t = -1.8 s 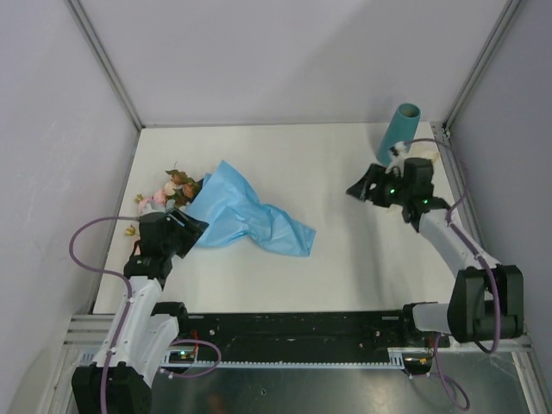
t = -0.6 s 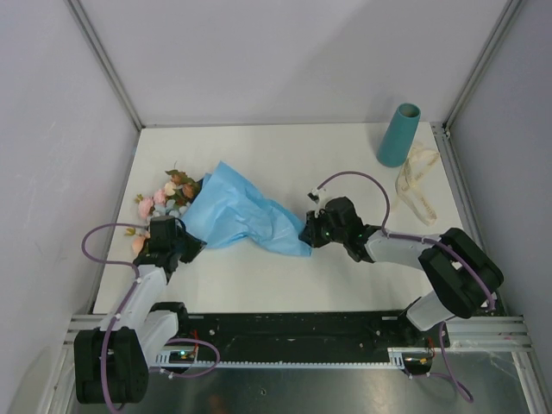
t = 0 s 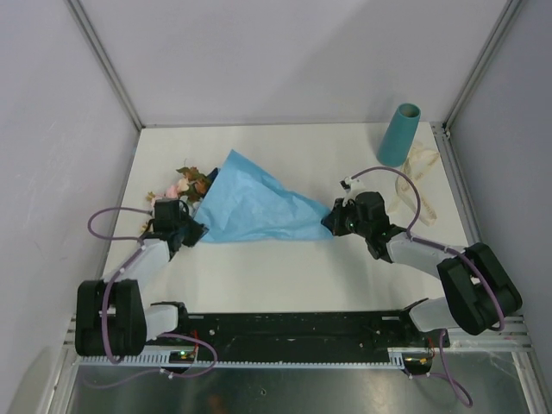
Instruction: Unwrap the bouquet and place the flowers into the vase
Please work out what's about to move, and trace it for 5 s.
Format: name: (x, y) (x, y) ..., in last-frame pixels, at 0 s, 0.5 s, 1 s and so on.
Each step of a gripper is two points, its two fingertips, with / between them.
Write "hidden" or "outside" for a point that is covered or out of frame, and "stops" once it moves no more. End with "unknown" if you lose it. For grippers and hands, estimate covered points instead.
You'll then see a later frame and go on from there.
blue wrapping paper: (255, 206) (249, 207) (248, 213) (248, 213) (248, 213) (248, 229) (248, 243) (249, 243) (250, 242) (246, 237) (246, 232)
pink flower stem: (203, 205) (201, 203) (201, 203) (201, 203) (201, 203) (201, 204) (201, 204) (201, 204) (201, 204) (196, 203) (192, 201)
cream rosebud stem: (225, 204) (227, 202) (227, 202) (227, 202) (227, 202) (227, 202) (227, 202) (227, 202) (227, 202) (222, 199) (217, 196)
robot's left gripper: (206, 229)/(206, 229) (201, 210)/(203, 207) (186, 214)/(203, 202) (187, 216)/(211, 208) (171, 218)/(198, 208) (160, 224)/(188, 212) (180, 228)/(204, 216) (200, 242)/(218, 227) (199, 248)/(216, 230) (177, 227)/(196, 208) (168, 231)/(188, 210)
robot's right gripper: (322, 221)/(322, 221) (318, 227)/(321, 226) (314, 227)/(322, 224) (318, 187)/(324, 188) (298, 213)/(302, 213) (287, 252)/(292, 250) (289, 258)/(298, 253) (272, 243)/(288, 232) (266, 240)/(280, 227) (261, 229)/(272, 218) (255, 214)/(266, 207)

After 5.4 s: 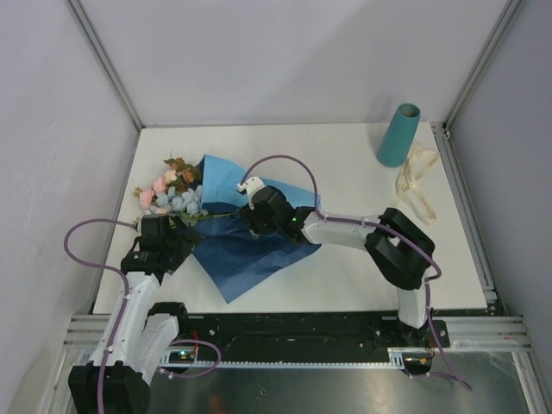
blue wrapping paper: (247, 229) (247, 229) (247, 228) (248, 211) (251, 213) (252, 214) (252, 214) (252, 214) (250, 214) (247, 213) (244, 211)
rust orange flower stem: (210, 186) (210, 186) (210, 186) (215, 182) (222, 182) stops
robot's left gripper: (183, 258)/(201, 236) (191, 255)/(201, 243) (198, 248)/(198, 248) (190, 245)/(190, 245) (188, 248)/(189, 248) (174, 242)/(192, 219) (191, 234)/(209, 215) (206, 257)/(222, 237) (208, 253)/(223, 233) stops
robot's right gripper: (249, 225)/(263, 215) (239, 223)/(252, 207) (255, 207)/(255, 207) (283, 149)/(283, 149) (301, 149)/(301, 149) (307, 147)/(325, 145) (286, 198)/(303, 191) (278, 243)/(292, 234) (290, 243)/(296, 239) (314, 239)/(314, 239) (323, 236)/(323, 236)

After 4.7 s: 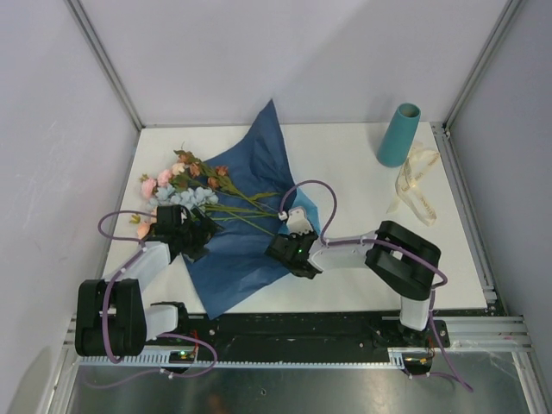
blue wrapping paper: (245, 211) (247, 210) (255, 211) (259, 215) (264, 219) stops
robot's left gripper: (207, 250)/(223, 229) (207, 250)/(222, 229) (207, 249)/(222, 229) (204, 251)/(220, 230) (197, 224)/(216, 207) (198, 226)/(220, 216) (184, 226)/(208, 215) (167, 226)/(192, 213) stops
robot's right gripper: (320, 241)/(320, 241) (325, 231)/(325, 231) (335, 226)/(335, 226) (339, 211)/(341, 211) (327, 216)/(328, 216) (336, 238)/(337, 238) (305, 217)/(309, 216) (259, 215)/(264, 212) (253, 206)/(259, 203) (255, 214)/(259, 211) (254, 215)/(259, 211)

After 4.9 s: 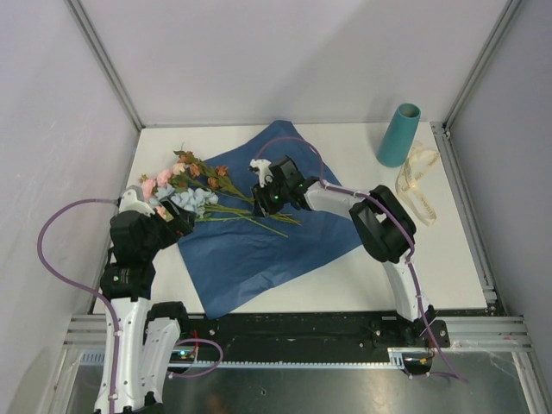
light blue flower stem: (205, 204) (205, 204) (207, 202) (209, 199) (211, 196) (220, 188) (218, 173) (216, 159) (192, 169) (189, 177) (202, 183)
pink flower stem: (198, 200) (198, 200) (199, 198) (202, 194) (205, 190) (215, 184) stops
rust orange flower stem: (226, 182) (226, 182) (228, 182) (230, 182) (233, 182) (248, 179) stops
cream rosebud stem: (223, 191) (223, 191) (225, 191) (228, 190) (231, 190) (243, 186) stops
peach flower stem: (192, 221) (192, 221) (195, 220) (200, 220) (204, 219) stops
robot's left gripper: (168, 227)/(193, 213) (168, 227)/(193, 213) (168, 227)/(193, 213) (168, 227)/(193, 213) (169, 228)/(194, 214) (169, 228)/(194, 214) (169, 228)/(194, 214) (188, 219)/(208, 210) (207, 197)/(218, 194) (218, 195)/(218, 195) (233, 206)/(233, 206)
robot's right gripper: (254, 215)/(259, 212) (252, 215)/(256, 212) (251, 213)/(256, 210) (251, 215)/(255, 212) (251, 215)/(252, 214) (253, 211)/(253, 211) (246, 202)/(246, 202) (250, 196)/(250, 196) (240, 223)/(240, 223) (238, 233)/(239, 230) (227, 224)/(233, 215)

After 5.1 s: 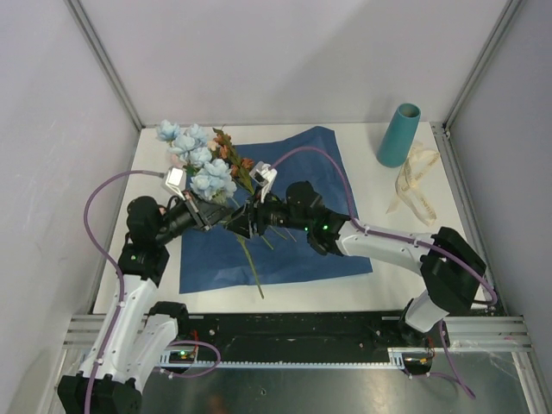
light blue flower stem: (206, 185) (198, 186) (311, 116) (424, 45) (455, 40) (448, 40) (428, 53) (412, 61) stops
robot's left gripper: (233, 207)/(233, 207) (226, 209)/(238, 210) (222, 219)/(239, 219) (212, 228)/(233, 224) (209, 229)/(231, 224) (209, 229)/(230, 224) (208, 228)/(229, 224) (203, 229)/(226, 222) (193, 228)/(216, 219) (172, 227)/(197, 215) (163, 228)/(188, 215)
robot's right gripper: (223, 226)/(230, 217) (227, 223)/(227, 223) (290, 145)/(290, 145) (404, 65)/(404, 65) (441, 58)/(441, 58) (432, 64)/(432, 64) (415, 75)/(425, 75) (416, 84)/(432, 87) (353, 131)/(365, 133) (286, 196)/(294, 194) (245, 207)/(253, 203)

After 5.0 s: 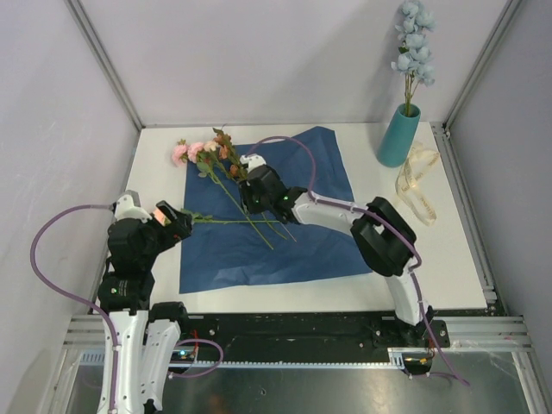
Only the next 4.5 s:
pink flower stem: (215, 184) (215, 184) (215, 182) (208, 178) (195, 121) (272, 62) (393, 36) (445, 34) (448, 25) (451, 18)
robot's right gripper: (243, 205)/(252, 202) (239, 209)/(247, 205) (240, 209)/(241, 209) (235, 204)/(235, 204) (232, 170)/(232, 170) (297, 126)/(297, 126) (393, 78)/(393, 78) (429, 80)/(429, 80) (434, 67)/(434, 67) (437, 54)/(437, 54)

